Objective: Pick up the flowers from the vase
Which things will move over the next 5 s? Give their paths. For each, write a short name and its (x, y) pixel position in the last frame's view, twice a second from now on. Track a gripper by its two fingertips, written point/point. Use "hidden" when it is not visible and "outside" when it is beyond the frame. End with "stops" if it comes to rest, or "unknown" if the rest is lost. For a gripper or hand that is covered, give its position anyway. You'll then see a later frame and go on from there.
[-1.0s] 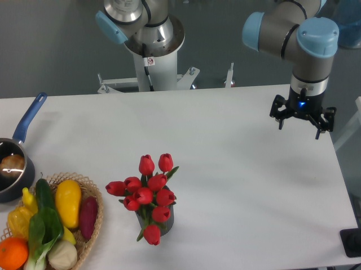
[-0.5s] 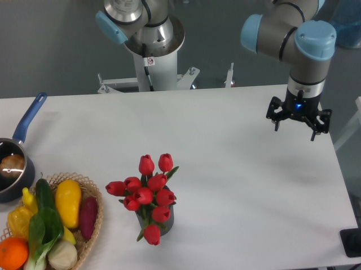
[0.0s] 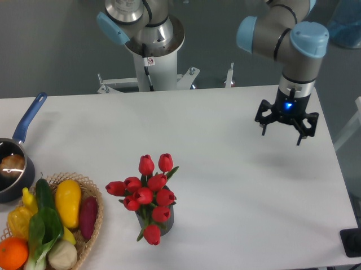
red tulip bouquet: (148, 197) (148, 197) (148, 197) (148, 197) (148, 197) (146, 197) (140, 197) (142, 198) (152, 192) (181, 175) (215, 156)
gripper: (299, 142)/(267, 134) (270, 158)/(239, 146) (240, 174)/(210, 156) (208, 183)/(180, 160) (184, 191)/(158, 165) (169, 202)/(146, 175) (153, 201)/(145, 190) (150, 194)/(150, 194) (156, 186)/(156, 186) (169, 177)/(169, 177) (201, 157)/(201, 157)

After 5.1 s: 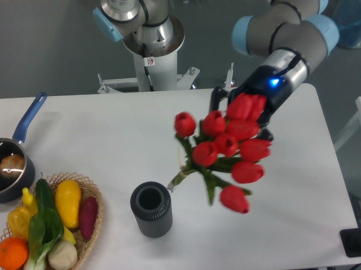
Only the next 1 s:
red tulip bouquet: (222, 152) (248, 154) (273, 156)
gripper: (210, 152)/(210, 152) (248, 135)/(248, 135) (271, 151)/(271, 151)

